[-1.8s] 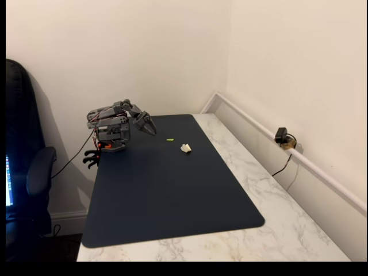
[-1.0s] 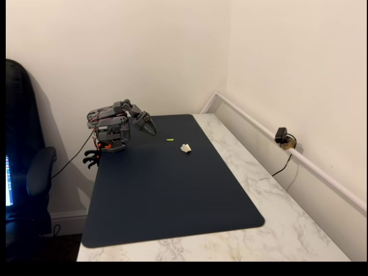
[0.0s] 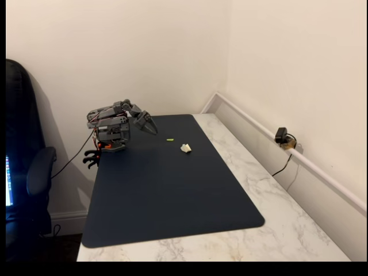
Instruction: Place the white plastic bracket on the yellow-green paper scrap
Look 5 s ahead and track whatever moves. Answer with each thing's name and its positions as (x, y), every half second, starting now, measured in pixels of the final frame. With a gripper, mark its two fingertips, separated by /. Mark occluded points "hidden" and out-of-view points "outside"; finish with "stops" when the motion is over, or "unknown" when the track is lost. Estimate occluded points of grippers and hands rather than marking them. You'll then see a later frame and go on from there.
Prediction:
white plastic bracket: (186, 148) (186, 148) (186, 148) (186, 148) (186, 148) (186, 148) (186, 148) (187, 148) (188, 147) (181, 141) (174, 136)
grey robot gripper: (156, 135)/(158, 133) (161, 130)/(163, 129) (165, 126)/(168, 125) (172, 121)/(179, 120) (175, 130)/(185, 127) (177, 141)/(191, 138) (179, 148)/(194, 144) (182, 150)/(194, 148) (185, 150)/(193, 148) (177, 144)/(185, 142) (170, 138)/(178, 137)

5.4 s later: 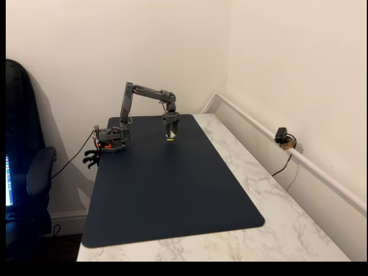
grey robot gripper: (168, 137)/(175, 136) (169, 138)/(176, 137) (167, 138)/(176, 137) (167, 135)/(173, 134) (166, 132)/(170, 130) (164, 131)/(167, 128) (159, 133)/(161, 131) (155, 136)/(157, 134) stops

